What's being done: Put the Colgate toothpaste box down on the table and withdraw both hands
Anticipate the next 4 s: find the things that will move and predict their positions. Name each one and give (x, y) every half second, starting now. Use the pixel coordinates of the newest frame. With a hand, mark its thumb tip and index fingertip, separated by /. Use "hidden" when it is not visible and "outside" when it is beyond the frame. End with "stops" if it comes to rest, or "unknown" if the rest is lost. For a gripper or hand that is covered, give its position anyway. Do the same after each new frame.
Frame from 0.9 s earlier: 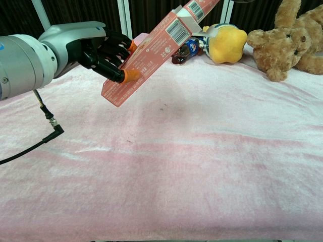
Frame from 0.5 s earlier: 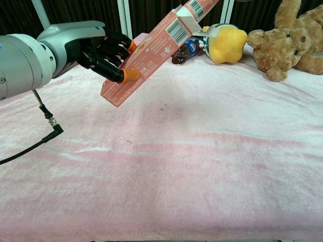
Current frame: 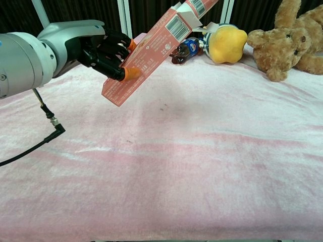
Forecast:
pink Colgate toothpaste box: (148, 56) (152, 54) (162, 48) (163, 28) (151, 28) (118, 52) (76, 91) (65, 117) (64, 121)
left robot hand: (141, 72)/(136, 48) (145, 70)/(140, 47) (155, 66)/(150, 42) (157, 42)/(149, 17) (147, 40)/(140, 14) (106, 68)/(111, 40) (67, 102)/(74, 78) (43, 125)/(59, 84) outside
right robot hand: outside outside outside outside outside outside (317, 60)/(284, 11) (322, 71)/(309, 21) outside

